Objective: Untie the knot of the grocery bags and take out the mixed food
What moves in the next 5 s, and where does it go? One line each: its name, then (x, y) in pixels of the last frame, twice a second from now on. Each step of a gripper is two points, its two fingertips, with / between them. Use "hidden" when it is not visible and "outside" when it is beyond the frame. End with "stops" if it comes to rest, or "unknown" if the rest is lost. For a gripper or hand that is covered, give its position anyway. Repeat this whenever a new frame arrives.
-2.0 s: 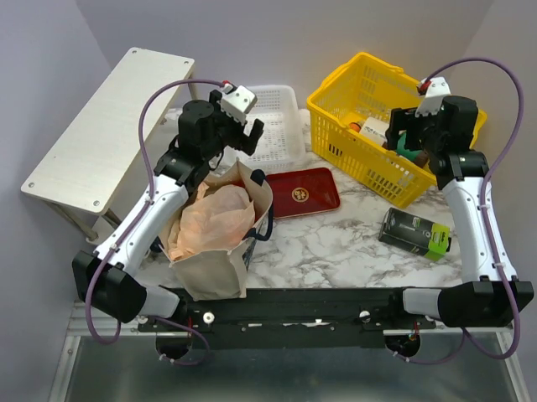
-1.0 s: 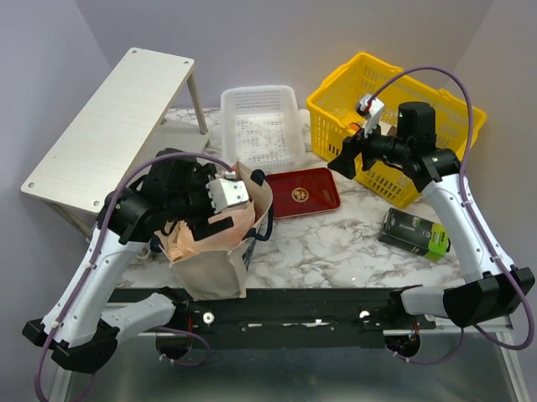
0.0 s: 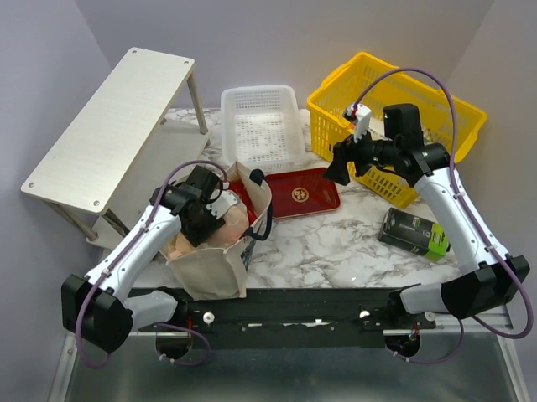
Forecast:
peach plastic grocery bag: (211, 229) (211, 199) (304, 159) (294, 239) (309, 248) (325, 254) (351, 243) (351, 243) (350, 244) (344, 242) (337, 238)
robot's left gripper: (188, 229)/(198, 242) (210, 176)/(210, 176) (296, 136)/(296, 136) (306, 220)/(306, 220) (314, 204)/(317, 234) (321, 195)/(326, 225) (339, 170)/(349, 200) (300, 223)/(304, 252) (318, 238)/(319, 248) (306, 227)/(306, 227) (296, 204)/(299, 228)
robot's right gripper: (323, 175)/(340, 159) (328, 173)/(348, 155) (377, 124)/(408, 114) (392, 147)/(426, 134) (384, 162)/(414, 147) (374, 170)/(401, 155) (380, 186)/(408, 169) (368, 228)/(384, 204) (366, 242)/(380, 221) (361, 247)/(375, 228) (360, 220)/(375, 198)

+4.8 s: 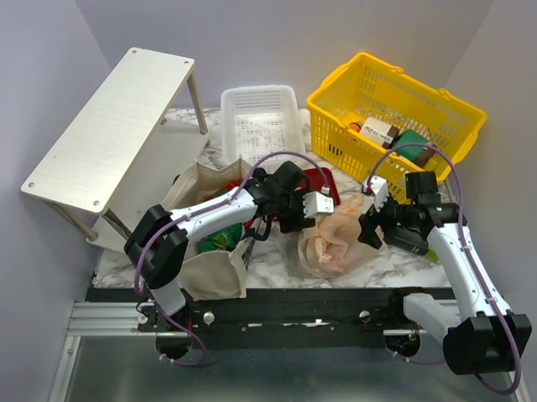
peach plastic grocery bag: (337, 238) (338, 238) (336, 240) (331, 243) (329, 245) (327, 246) (324, 246) (325, 247) (325, 246) (321, 247) (320, 248)
robot's left gripper: (299, 211)/(301, 230) (300, 195)/(303, 220) (299, 226)/(299, 232) (277, 224)/(277, 224) (292, 207)/(293, 227) (288, 229)/(288, 229) (272, 217)/(273, 229) (298, 207)/(301, 221) (298, 227)/(298, 227) (278, 220)/(279, 229) (298, 207)/(301, 222)
robot's right gripper: (358, 238)/(372, 218) (352, 213)/(366, 193) (340, 224)/(349, 209) (365, 224)/(365, 223) (343, 225)/(351, 205) (348, 226)/(348, 225) (356, 232)/(365, 221) (337, 222)/(345, 210) (350, 219)/(350, 219) (364, 217)/(368, 212) (336, 214)/(343, 202)

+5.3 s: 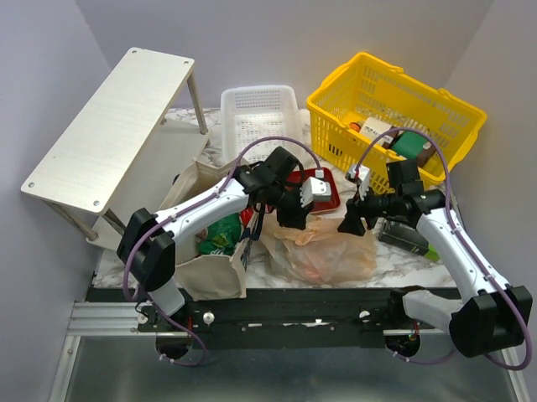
peach plastic grocery bag: (320, 249) (323, 251) (326, 249) (326, 247) (326, 245) (336, 212) (341, 222) (340, 231) (336, 235) (334, 237) (338, 233)
robot's left gripper: (305, 225)/(305, 228) (289, 223)/(289, 223) (281, 217)/(281, 217) (282, 211)/(282, 211) (282, 201)/(282, 201) (289, 163)/(289, 163) (278, 188)/(289, 215) (308, 119)/(321, 153) (326, 183)/(330, 206) (323, 224)/(324, 227) (322, 168)/(322, 168)
robot's right gripper: (338, 229)/(345, 216) (358, 231)/(358, 231) (354, 214)/(362, 200) (322, 210)/(331, 198) (331, 213)/(331, 213) (372, 171)/(372, 171) (373, 208)/(388, 199) (367, 187)/(385, 163) (352, 241)/(354, 225) (354, 246)/(354, 246) (364, 263)/(364, 263)

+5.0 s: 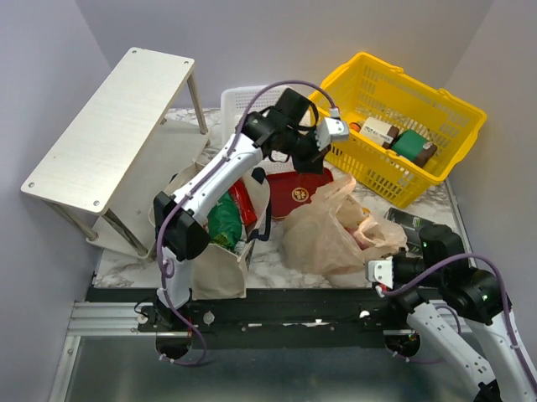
peach plastic grocery bag: (338, 233) (336, 235) (332, 233) (333, 232) (334, 240) (334, 239) (331, 229) (333, 229) (337, 230) (337, 207) (338, 203)
round green fruit: hidden hidden (320, 223) hidden hidden hidden hidden hidden hidden (312, 214) (311, 204)
robot's left gripper: (323, 173)/(323, 173) (317, 137)/(325, 167) (333, 182)/(339, 207) (297, 191)/(297, 191) (294, 172)/(305, 204) (327, 172)/(333, 204) (329, 181)/(336, 209) (327, 187)/(333, 216) (322, 215)/(322, 215) (329, 148)/(329, 148) (330, 165)/(330, 165)
robot's right gripper: (364, 262)/(364, 262) (366, 272)/(367, 253) (358, 228)/(369, 209) (365, 231)/(368, 225) (357, 221)/(369, 199) (349, 231)/(368, 207) (370, 201)/(370, 201) (378, 200)/(378, 200) (381, 209)/(381, 209) (393, 203)/(393, 203) (403, 185)/(428, 165)

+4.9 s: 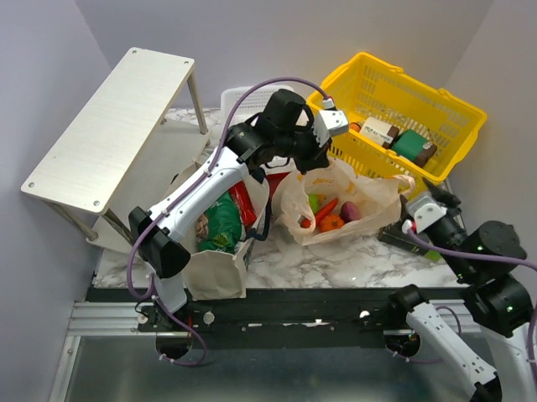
peach plastic grocery bag: (338, 203) (338, 206) (337, 210) (339, 216) (337, 202) (337, 199) (337, 200) (338, 206) (338, 209) (333, 218) (328, 218)
round green fruit: (310, 203) (315, 204) hidden (321, 211) (319, 207) (318, 207) (320, 209) hidden hidden hidden (308, 228)
robot's left gripper: (329, 165)/(329, 165) (335, 163)/(335, 163) (335, 158)/(335, 158) (339, 173)/(339, 173) (321, 158)/(333, 187) (306, 175)/(318, 202) (304, 191)/(312, 218) (315, 188)/(318, 221) (330, 216)/(330, 223) (310, 215)/(310, 215) (300, 229)/(300, 229)
robot's right gripper: (401, 193)/(422, 176) (356, 200)/(357, 197) (358, 263)/(357, 262) (359, 256)/(359, 255) (342, 230)/(343, 228) (326, 211)/(327, 209) (323, 236)/(324, 233) (325, 238)/(327, 235) (328, 226)/(330, 224) (336, 228)/(337, 225) (316, 238)/(317, 225)

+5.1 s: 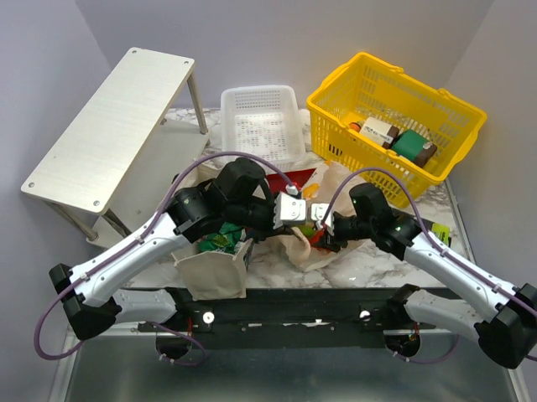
peach plastic grocery bag: (327, 218) (321, 223) (314, 224) (315, 224) (316, 223) (317, 220) (315, 219) (314, 219) (314, 219) (314, 220) (314, 224)
round green fruit: (308, 228) (301, 225) (299, 230) (302, 227) (306, 216) (307, 176) (277, 112) (274, 130) (258, 143) (244, 143) (248, 147)
robot's left gripper: (295, 233)/(295, 233) (271, 246)/(271, 246) (261, 242)/(261, 242) (265, 240)/(265, 240) (264, 237)/(264, 237) (265, 232)/(265, 232) (260, 229)/(260, 229) (257, 226)/(257, 226) (259, 225)/(259, 225) (261, 221)/(261, 221) (259, 228)/(259, 228)
robot's right gripper: (312, 244)/(312, 228) (300, 237)/(303, 226) (293, 231)/(303, 213) (290, 230)/(299, 220) (298, 218)/(305, 203) (304, 171)/(311, 153) (268, 118)/(279, 107) (263, 123)/(281, 109) (294, 123)/(303, 111) (311, 256)/(311, 253) (326, 266)/(325, 261)

